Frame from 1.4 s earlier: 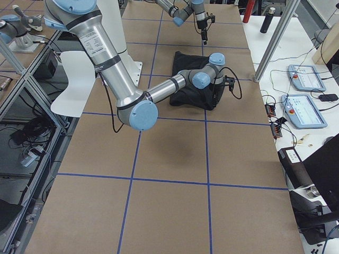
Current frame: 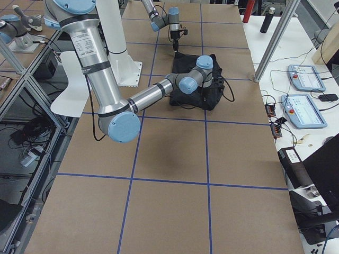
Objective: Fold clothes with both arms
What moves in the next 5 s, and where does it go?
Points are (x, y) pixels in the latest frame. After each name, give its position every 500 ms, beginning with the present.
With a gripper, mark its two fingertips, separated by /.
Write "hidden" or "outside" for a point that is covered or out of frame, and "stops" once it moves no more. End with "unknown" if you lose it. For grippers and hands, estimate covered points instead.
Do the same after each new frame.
black garment: (197, 80) (199, 78) (202, 75) (205, 72) (209, 70) (213, 68) stops
robot's left gripper: (177, 54)/(176, 55) (177, 54)/(177, 54) (187, 49)/(187, 49) (213, 45)/(213, 45) (229, 46)/(229, 46) (235, 40)/(233, 42) (231, 33)/(227, 37) (229, 32)/(225, 36) stops
robot's right gripper: (203, 98)/(204, 109) (203, 98)/(204, 109) (203, 98)/(204, 109) (203, 98)/(204, 109) (204, 97)/(204, 109) (204, 96)/(205, 107) (212, 87)/(211, 98) (213, 81)/(210, 91) (207, 79)/(204, 88) (202, 81)/(200, 89) (200, 83)/(199, 89)

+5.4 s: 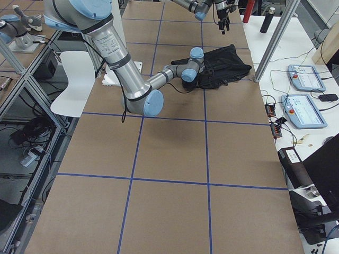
black garment: (213, 67) (208, 68) (203, 70) (198, 71) (193, 73) (190, 75) stops
robot's left gripper: (228, 31)/(224, 34) (228, 31)/(223, 34) (227, 31)/(223, 35) (224, 33)/(221, 37) (222, 35)/(219, 38) (221, 37)/(217, 41) stops
robot's right gripper: (200, 84)/(199, 88) (198, 85)/(198, 85) (188, 79)/(188, 79) (170, 73)/(170, 74) (163, 79)/(163, 80) (165, 77)/(163, 82) (164, 67)/(163, 76) (162, 69)/(162, 72) (162, 70)/(162, 73) (162, 69)/(162, 74) (160, 71)/(160, 75)

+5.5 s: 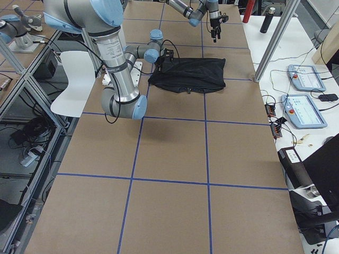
robot's left gripper: (219, 39)/(215, 42) (219, 39)/(215, 42) (219, 39)/(215, 42) (218, 39)/(215, 42) (202, 45)/(200, 46) (176, 51)/(175, 51) (157, 56)/(158, 56) (153, 59)/(155, 59) (152, 60)/(155, 60) stops
robot's right gripper: (161, 73)/(161, 73) (159, 80)/(159, 80) (156, 87)/(156, 87) (159, 83)/(158, 87) (169, 78)/(167, 87) (169, 78)/(165, 89) stops

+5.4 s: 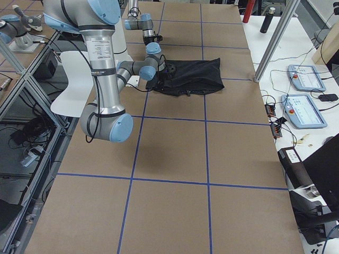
robot's left gripper: (153, 62)/(153, 62) (153, 62)/(153, 62) (152, 62)/(153, 62) (152, 62)/(153, 62) (152, 62)/(153, 62) (152, 62)/(153, 62) (152, 61)/(152, 61) (147, 52)/(147, 52) (143, 43)/(144, 43) (156, 46)/(157, 45) (172, 48)/(172, 48)
robot's right gripper: (167, 81)/(163, 91) (164, 81)/(159, 90) (161, 84)/(156, 92) (160, 86)/(157, 92) (159, 89)/(158, 91) (159, 89)/(158, 90) (158, 86)/(158, 86) (150, 80)/(150, 81) (148, 73)/(148, 74) (165, 73)/(165, 73) (180, 78)/(180, 78)

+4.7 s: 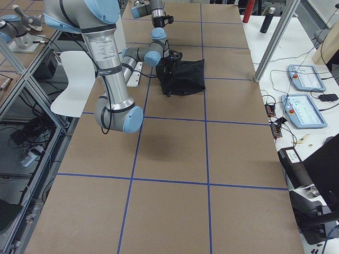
black garment: (181, 76) (184, 76) (187, 76) (190, 76) (192, 77) stops
robot's left gripper: (162, 47)/(162, 47) (177, 49)/(177, 49) (186, 52)/(186, 52) (192, 54)/(192, 54) (195, 56)/(195, 56) (196, 56)/(197, 56) (199, 47)/(199, 50) (200, 45)/(199, 48) stops
robot's right gripper: (171, 74)/(171, 75) (184, 79)/(184, 79) (191, 79)/(191, 79) (200, 80)/(200, 80) (204, 84)/(204, 85) (208, 84)/(207, 85) (206, 71)/(203, 79) (188, 68)/(186, 73) (185, 73)/(185, 73) (191, 77)/(191, 77) (205, 75)/(205, 75)

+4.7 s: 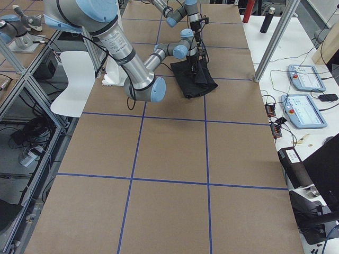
robot's left gripper: (200, 44)/(199, 47) (199, 44)/(198, 46) (199, 43)/(198, 46) (199, 39)/(197, 41) (203, 25)/(200, 30) (208, 4)/(204, 11) outside/(202, 2) outside outside outside outside
robot's right gripper: (195, 76)/(195, 76) (211, 76)/(211, 76) (220, 73)/(220, 73) (220, 77)/(220, 78) (210, 91)/(211, 98) (200, 116)/(203, 128) (188, 145)/(193, 161) (170, 161)/(171, 179) stops

